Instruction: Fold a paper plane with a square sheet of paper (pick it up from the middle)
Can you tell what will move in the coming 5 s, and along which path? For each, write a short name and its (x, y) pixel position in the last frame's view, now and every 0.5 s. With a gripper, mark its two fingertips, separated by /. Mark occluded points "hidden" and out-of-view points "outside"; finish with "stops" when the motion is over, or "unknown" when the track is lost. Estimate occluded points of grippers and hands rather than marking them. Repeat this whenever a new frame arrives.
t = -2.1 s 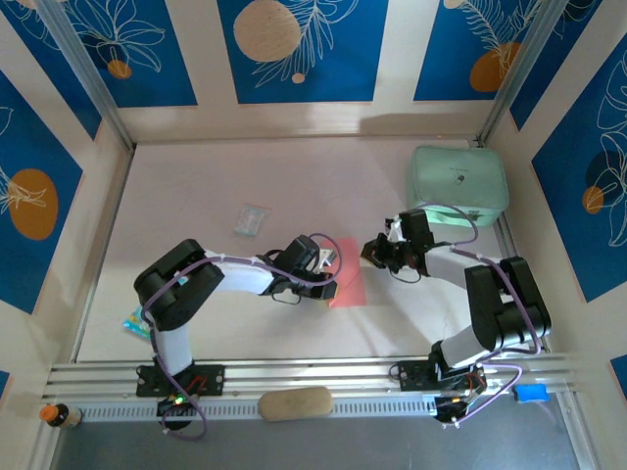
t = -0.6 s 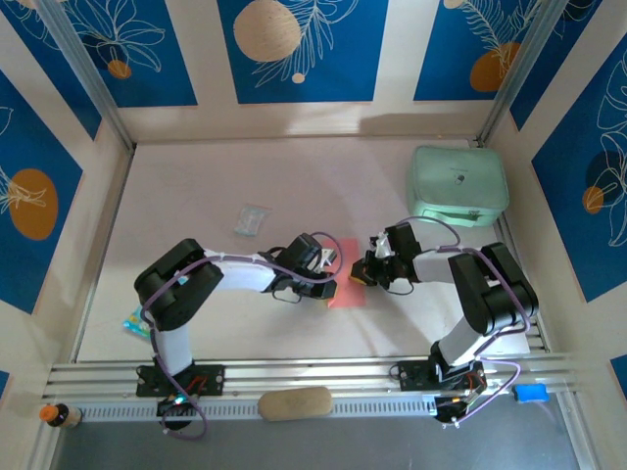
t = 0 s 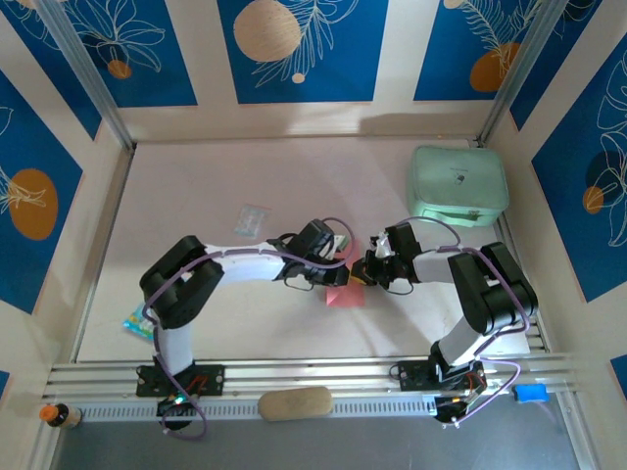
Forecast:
robot's left gripper: (347, 282)/(347, 282) (347, 289)/(347, 289) (341, 293)/(341, 293) (332, 300)/(332, 300) (325, 306)/(325, 306) (332, 297)/(332, 297) (334, 301)/(334, 301) (326, 308)/(326, 308) (341, 277)/(341, 277) (336, 287)/(336, 287) (334, 291)/(334, 291)
robot's right gripper: (351, 275)/(351, 275) (351, 274)/(351, 274) (351, 275)/(351, 275) (351, 275)/(351, 275) (351, 275)/(351, 275) (351, 275)/(351, 275) (351, 274)/(351, 274) (352, 274)/(352, 274) (352, 266)/(354, 268) (356, 283)/(364, 289) (352, 295)/(363, 302)

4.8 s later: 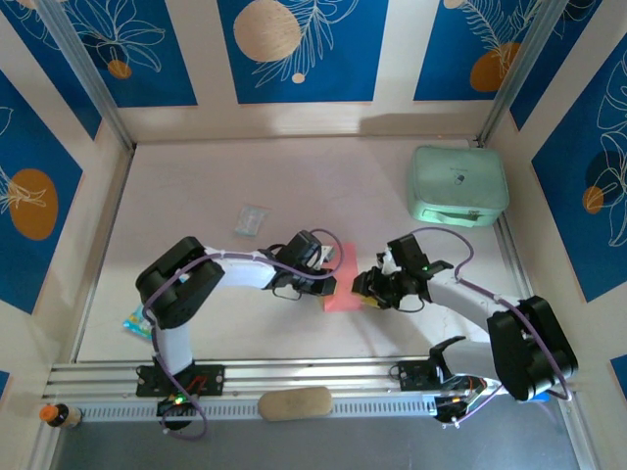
pink paper sheet: (339, 277) (339, 277) (338, 277) (339, 277) (339, 277) (338, 278) (338, 278) (343, 269) (355, 249) (350, 264) (323, 272)
robot's left gripper: (334, 291)/(334, 291) (334, 291)/(334, 291) (334, 291)/(334, 291) (334, 291)/(334, 291) (334, 291)/(334, 291) (334, 292)/(334, 292) (333, 292)/(333, 292) (319, 275)/(324, 276) (282, 261)/(292, 262) (238, 262)/(252, 261) (231, 270)/(246, 268)
robot's right gripper: (354, 292)/(364, 298) (349, 298)/(360, 305) (345, 282)/(356, 290) (349, 274)/(357, 281) (351, 274)/(355, 278) (351, 272)/(355, 275) (351, 274)/(352, 275) (355, 262)/(355, 263) (366, 242)/(366, 242) (346, 257)/(346, 257) (303, 271)/(315, 268)

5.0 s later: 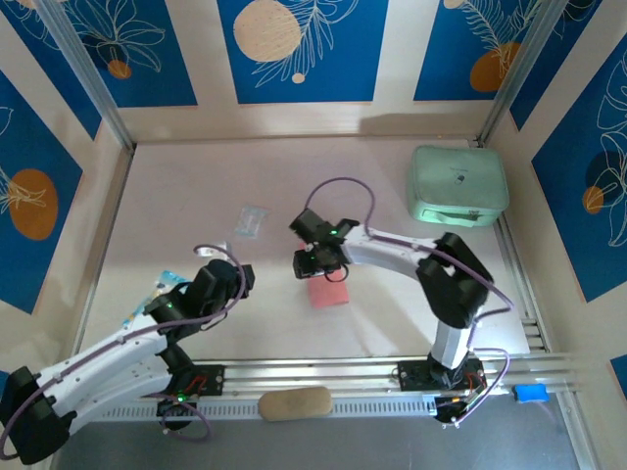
robot's left gripper: (231, 270)/(246, 268) (275, 276)/(286, 276) (295, 283)/(305, 282) (299, 283)/(308, 280) (303, 282)/(310, 280) (305, 282)/(311, 279) (305, 282)/(311, 279) (309, 279)/(315, 276) (312, 274)/(318, 270) (312, 276)/(312, 276) (310, 274)/(310, 274)
robot's right gripper: (303, 271)/(315, 268) (338, 268)/(340, 269) (334, 276)/(335, 277) (335, 279)/(335, 279) (335, 278)/(335, 278) (335, 278)/(335, 278) (335, 278)/(335, 278) (335, 278)/(335, 278) (335, 278)/(335, 278) (332, 271)/(340, 276) (315, 306)/(326, 294)

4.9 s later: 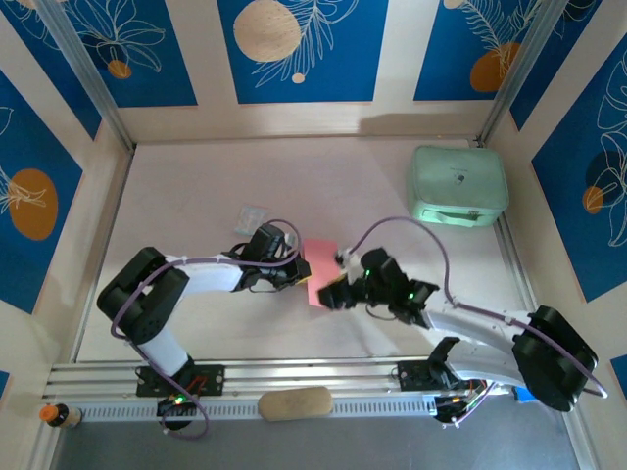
pink paper sheet: (322, 273) (322, 273) (322, 273) (322, 273) (322, 273) (321, 272) (315, 274) (315, 279) stops
robot's left gripper: (310, 274)/(310, 274) (310, 274)/(310, 274) (310, 275)/(310, 275) (310, 275)/(310, 275) (310, 275)/(310, 275) (310, 275)/(310, 275) (288, 273)/(296, 268) (298, 256)/(302, 254) (313, 264)/(313, 264) stops
robot's right gripper: (318, 291)/(330, 284) (309, 313)/(319, 295) (310, 302)/(317, 290) (314, 299)/(317, 293) (314, 297)/(318, 290) (315, 295)/(316, 293) (317, 293)/(317, 293) (309, 298)/(309, 298) (309, 299)/(309, 299) (316, 298)/(316, 298) (322, 292)/(322, 292)

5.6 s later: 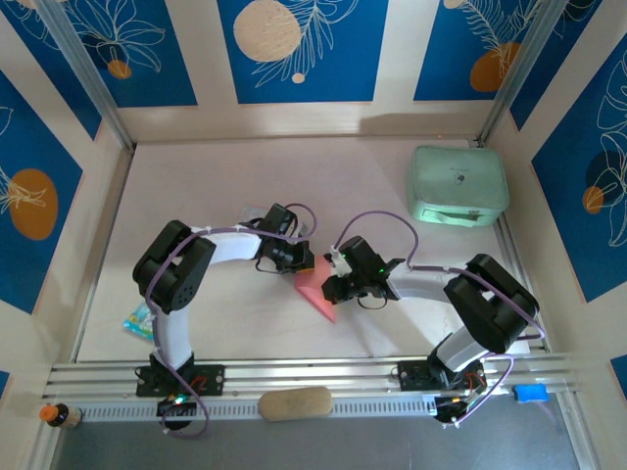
robot's left gripper: (312, 268)/(313, 268) (312, 268)/(313, 268) (312, 268)/(313, 268) (312, 268)/(313, 268) (312, 268)/(313, 268) (312, 268)/(313, 268) (312, 268)/(313, 268) (311, 268)/(312, 267) (307, 252)/(309, 252) (313, 286)/(313, 286) (318, 287)/(318, 287)

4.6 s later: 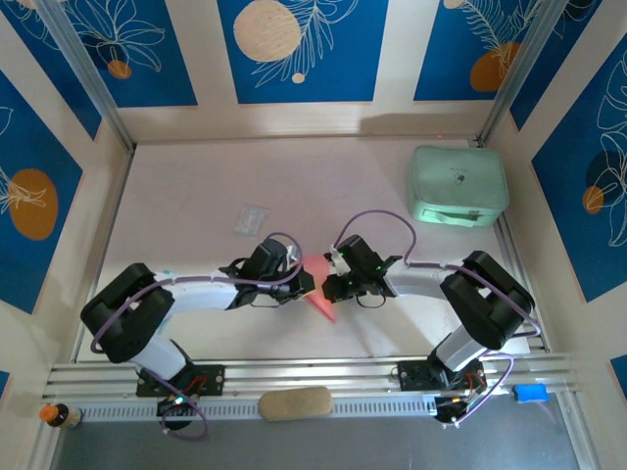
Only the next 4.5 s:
robot's right gripper: (326, 292)/(326, 292) (326, 292)/(326, 292) (326, 292)/(326, 292) (325, 286)/(335, 284) (321, 308)/(321, 308) (313, 310)/(313, 310) (320, 314)/(320, 314) (330, 322)/(331, 322) (321, 303)/(321, 303) (325, 313)/(325, 313)

